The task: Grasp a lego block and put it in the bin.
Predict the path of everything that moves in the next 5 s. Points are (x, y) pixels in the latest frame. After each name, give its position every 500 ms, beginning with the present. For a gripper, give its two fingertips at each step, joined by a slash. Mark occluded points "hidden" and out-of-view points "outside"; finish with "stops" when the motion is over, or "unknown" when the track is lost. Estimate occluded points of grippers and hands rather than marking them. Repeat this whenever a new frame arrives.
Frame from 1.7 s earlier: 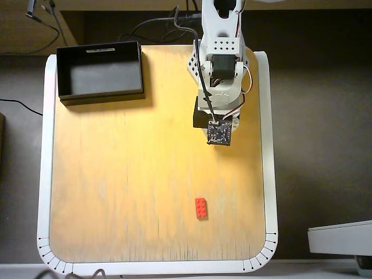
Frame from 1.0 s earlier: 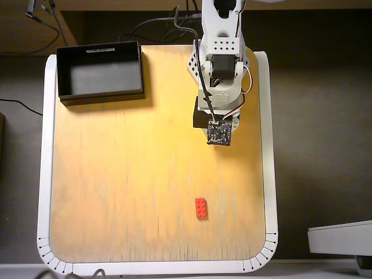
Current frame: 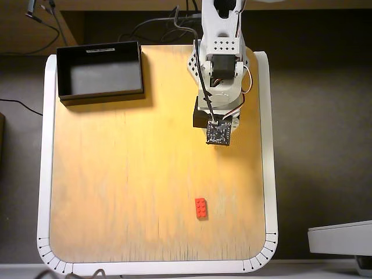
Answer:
gripper: (240, 196)/(239, 196) (241, 196)/(241, 196) (243, 199)/(243, 199) (242, 238)/(241, 237) (201, 278)/(201, 272) outside/(198, 278) outside outside outside outside outside

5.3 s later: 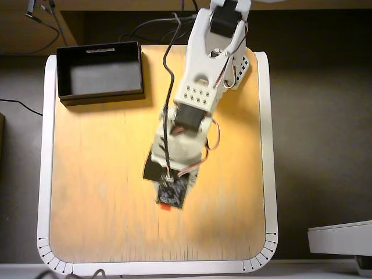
red lego block: (167, 201) (110, 98) (95, 64) (82, 59) (91, 67) (98, 72) (95, 69) stops
gripper: (155, 275)/(155, 273) (32, 132)/(35, 133) outside/(1, 70) outside (5, 68)/(9, 71) (8, 70)/(14, 74) (4, 60)/(16, 70) (27, 109)/(28, 110) (176, 180)/(176, 180) (256, 179)/(256, 179) (263, 168)/(263, 168)

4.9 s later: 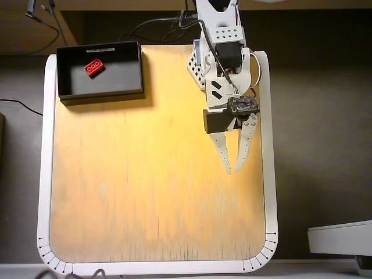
gripper: (264, 169)/(263, 169) (263, 186)/(262, 186) (260, 192)/(260, 192) stops

